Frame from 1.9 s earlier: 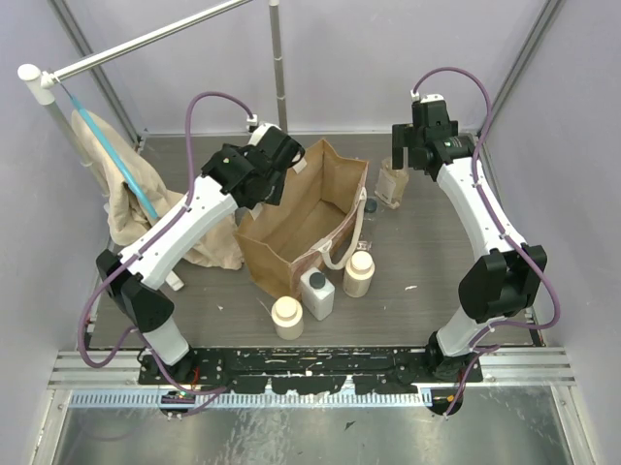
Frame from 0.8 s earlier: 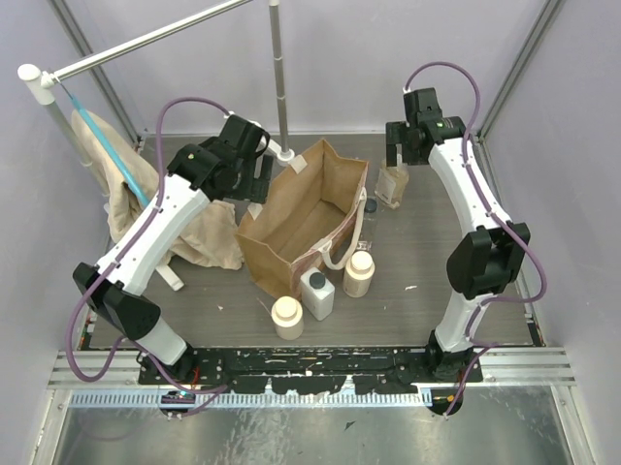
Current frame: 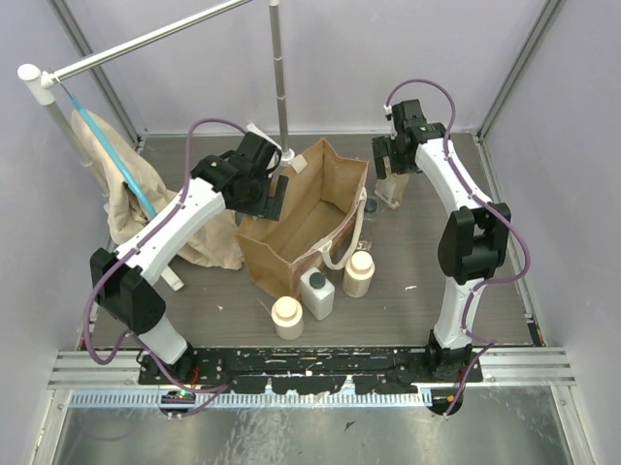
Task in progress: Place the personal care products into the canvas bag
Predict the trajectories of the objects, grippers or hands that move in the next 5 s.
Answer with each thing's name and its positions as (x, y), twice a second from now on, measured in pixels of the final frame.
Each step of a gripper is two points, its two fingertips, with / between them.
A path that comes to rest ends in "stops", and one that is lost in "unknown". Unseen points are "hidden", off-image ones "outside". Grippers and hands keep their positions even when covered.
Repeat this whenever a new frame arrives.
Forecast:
amber bottle with white cap: (392, 183) (392, 183) (392, 183) (392, 183) (392, 183) (392, 186) (399, 163) (378, 121) (340, 158) (330, 187) (329, 191)
left gripper: (252, 215)/(274, 220) (262, 219)/(269, 223) stops
right gripper: (381, 178)/(402, 174) (378, 183)/(399, 178) (378, 188)/(399, 183) (377, 190)/(397, 185) (378, 190)/(396, 186) (381, 190)/(396, 187) (392, 168)/(407, 165) (376, 127)/(393, 140) (340, 157)/(357, 170) (326, 186)/(343, 195) (322, 191)/(336, 201)

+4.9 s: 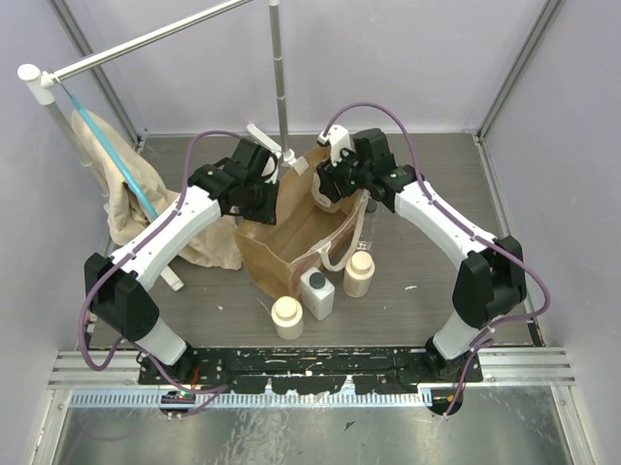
amber bottle with white cap: (329, 190) (329, 196) (330, 202) (329, 203) (330, 203) (330, 202) (329, 203) (327, 203) stops
clear bottle with dark cap: (367, 225) (367, 225) (367, 225) (367, 225) (367, 225) (367, 225) (367, 225) (367, 225) (367, 225) (371, 225) (398, 177)
right gripper: (322, 190)/(337, 201) (320, 196)/(334, 209) (318, 202)/(333, 216) (321, 205)/(339, 201) (331, 175)/(352, 169) (376, 170)/(398, 172) (376, 193)/(397, 197) (356, 204)/(378, 208) (357, 210)/(379, 213) (363, 213)/(380, 214) (390, 173)/(406, 177)

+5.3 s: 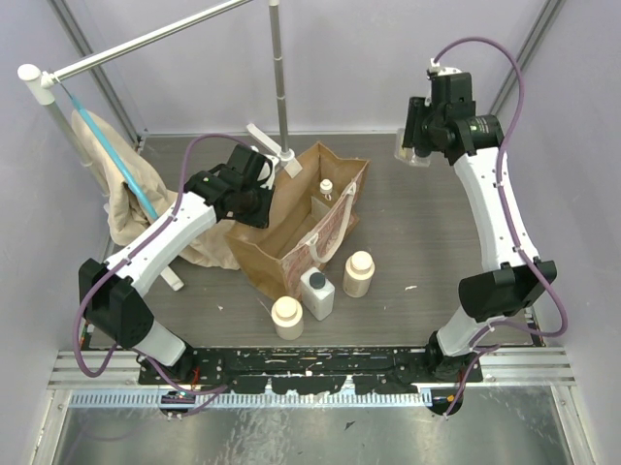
clear bottle with dark cap: (415, 145) (385, 126) (348, 158) (320, 183) (310, 198) (310, 208) (309, 212) stops
right gripper: (407, 147)/(423, 153) (381, 118)/(397, 128) (343, 148)/(360, 152) (313, 172)/(330, 172) (300, 188)/(317, 185) (301, 201)/(317, 196) (298, 203)/(315, 198) (292, 192)/(313, 187) (323, 189)/(344, 184) (345, 243)/(367, 237) (349, 272)/(371, 265)

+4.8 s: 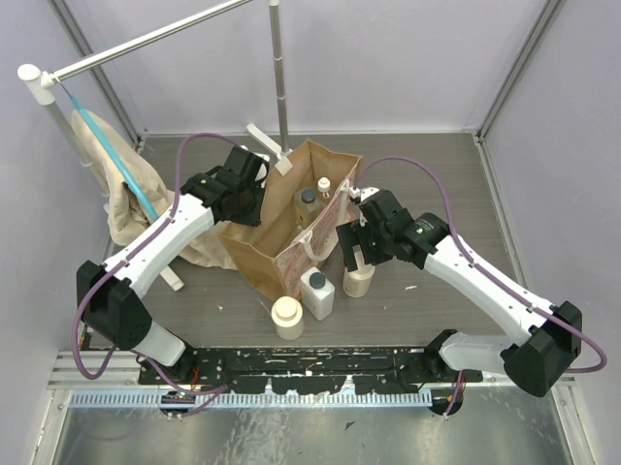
cream round bottle: (358, 274) (358, 274) (358, 274) (368, 259) (367, 201) (354, 159) (322, 186) (295, 210) (296, 221) (299, 229) (298, 235)
right gripper: (350, 270)/(373, 264) (346, 277)/(369, 269) (347, 279)/(368, 271) (355, 266)/(376, 257) (353, 213)/(376, 206) (342, 173)/(365, 168) (315, 191)/(337, 184) (292, 209)/(312, 200) (290, 219)/(310, 209) (294, 229)/(311, 219) (293, 232)/(311, 220)

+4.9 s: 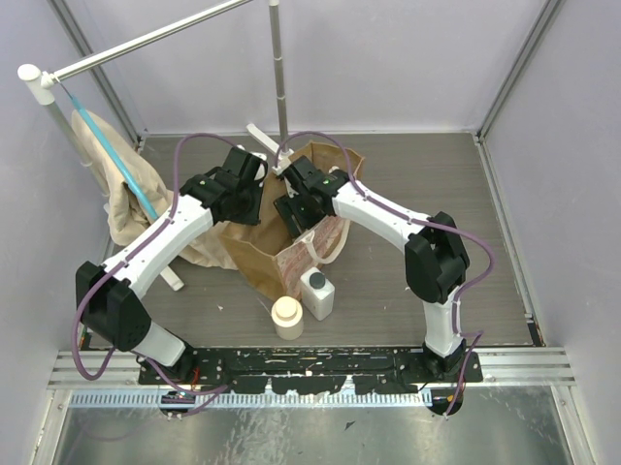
left gripper: (250, 223)/(256, 226) (249, 221)/(255, 224) (248, 220)/(254, 223) (248, 219)/(256, 222) (248, 239)/(261, 239) (250, 281)/(266, 275) (262, 316)/(283, 302) (280, 334)/(305, 313) (288, 336)/(312, 316) (286, 334)/(308, 315) (275, 322)/(296, 304)
right gripper: (294, 237)/(311, 226) (288, 206)/(309, 197) (299, 184)/(321, 176) (349, 173)/(366, 169) (355, 183)/(361, 181) (355, 182)/(361, 180) (356, 182)/(361, 180) (357, 184)/(362, 182) stops

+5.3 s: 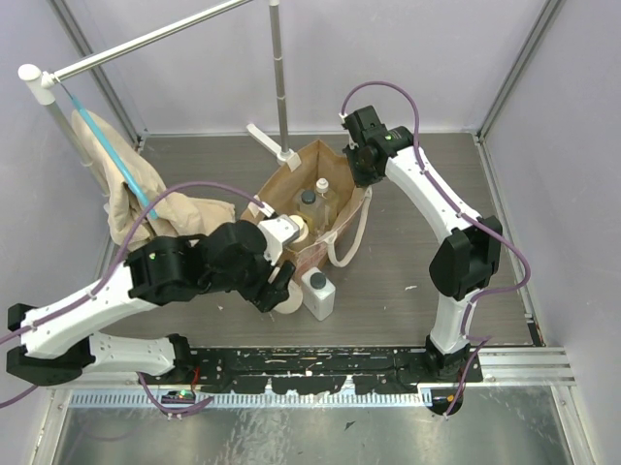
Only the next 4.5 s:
cream round bottle: (281, 293) (264, 245) (266, 207) (277, 204) (279, 229) (277, 240) (278, 247) (279, 253) (279, 257) (279, 259)
left gripper: (264, 310)/(284, 292) (252, 274)/(275, 251) (266, 229)/(284, 203) (285, 218)/(301, 195) (278, 242)/(292, 221) (274, 254)/(289, 233) (277, 257)/(293, 239) (278, 259)/(295, 244) (278, 261)/(297, 245) (275, 240)/(291, 219)

